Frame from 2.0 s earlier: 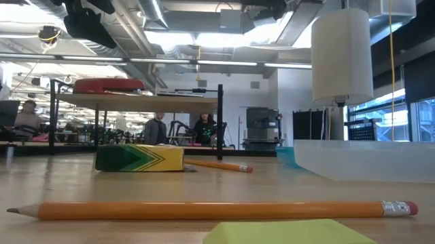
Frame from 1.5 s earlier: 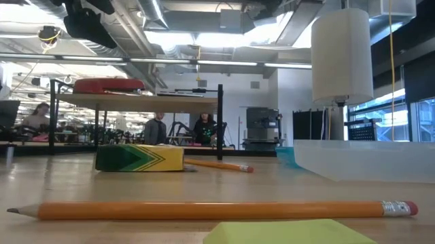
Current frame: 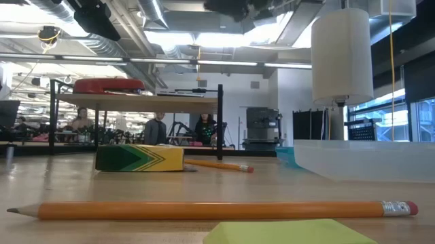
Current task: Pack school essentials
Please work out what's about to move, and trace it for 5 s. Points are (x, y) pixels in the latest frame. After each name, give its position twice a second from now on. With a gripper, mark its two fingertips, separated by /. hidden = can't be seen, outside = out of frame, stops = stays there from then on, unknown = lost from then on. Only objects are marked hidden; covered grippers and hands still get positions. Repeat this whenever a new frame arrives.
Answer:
robot's right gripper: outside/(203, 5) (195, 16)/(184, 32) (199, 19)/(184, 39) (204, 45)/(185, 64) (188, 103)/(171, 108) (176, 124)/(166, 121) (174, 138)/(165, 133) (172, 149)/(162, 142) (172, 150)/(165, 143) (173, 151)/(164, 142) (177, 154)/(165, 145)

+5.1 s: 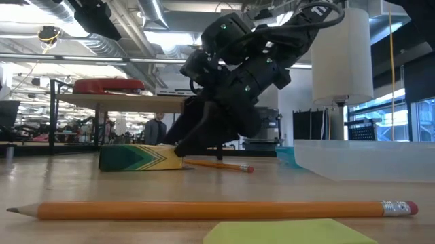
green and yellow crayon box: (141, 157) (141, 157) (141, 157) (129, 158) (122, 158) stops
robot's right gripper: (176, 154)/(163, 144) (168, 147)/(158, 137) (175, 153)/(162, 146) (175, 147)/(161, 147) (164, 134)/(157, 131) (163, 131)/(155, 129) (162, 140)/(154, 130) (163, 142)/(154, 134) (159, 149)/(151, 139) (158, 157)/(151, 147) (156, 159)/(150, 148)

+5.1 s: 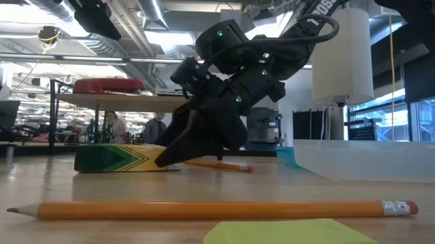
green and yellow crayon box: (122, 158) (120, 157) (123, 155) (126, 150) (126, 146) (133, 137) (184, 106) (231, 80) (279, 77) (333, 94) (359, 125)
robot's left gripper: (119, 38)/(98, 6) (119, 38)/(98, 6) (119, 38)/(98, 6) (119, 38)/(98, 6) (119, 38)/(98, 6) (119, 38)/(97, 5) (118, 38)/(96, 5) (119, 37)/(96, 4) (128, 17)/outside (160, 9)/outside (166, 6)/outside
robot's right gripper: (156, 163)/(149, 152) (154, 161)/(149, 153) (152, 161)/(153, 155) (150, 158)/(163, 159) (150, 146)/(163, 149) (159, 134)/(172, 141) (203, 96)/(210, 107) (253, 66)/(254, 80) (298, 67)/(292, 82) (362, 87)/(341, 98) (390, 125)/(359, 130)

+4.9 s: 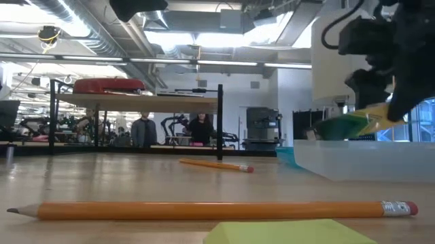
green and yellow crayon box: (360, 123) (356, 130) (356, 131) (356, 131) (358, 130) (357, 138) (355, 147) (353, 156) (352, 162) stops
robot's right gripper: (388, 120)/(358, 126) (386, 129)/(355, 134) (388, 130)/(355, 134) (387, 129)/(354, 134) (388, 127)/(355, 134) (389, 140)/(356, 144) (396, 139)/(363, 147) (397, 136)/(360, 146) (387, 115)/(354, 128) (311, 69)/(314, 90) (254, 68)/(266, 97)

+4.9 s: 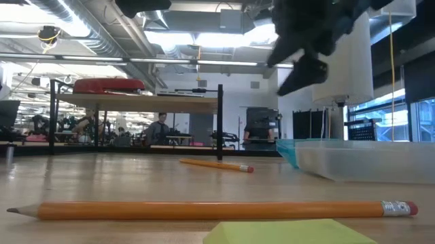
robot's right gripper: (266, 67)/(277, 95) (218, 101)/(235, 118) (200, 133)/(220, 141) (202, 163)/(222, 164) (200, 165)/(220, 165) (207, 168)/(227, 166) (208, 169)/(227, 166) (208, 168)/(225, 165) (211, 177)/(225, 172) (214, 175)/(220, 174) (213, 167)/(214, 167)

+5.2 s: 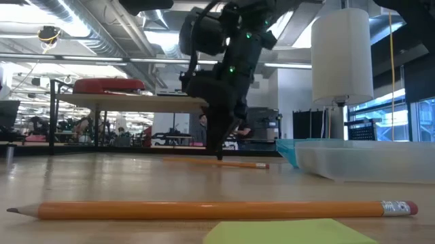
orange pencil with pink eraser: (213, 162) (211, 163) (211, 164) (211, 164) (211, 164) (209, 164) (205, 164) (202, 163) (205, 162) (207, 160) (209, 159)
robot's left gripper: (172, 4)/outside (172, 5)/outside (170, 1)/outside outside stops
robot's right gripper: (208, 154)/(209, 154) (206, 142)/(207, 143) (206, 140)/(209, 142) (204, 149)/(207, 151) (206, 167)/(209, 167) (207, 168)/(207, 167) (205, 167)/(205, 167) (201, 167)/(201, 167) (202, 166)/(203, 167) (206, 165)/(207, 166) (208, 158)/(208, 159)

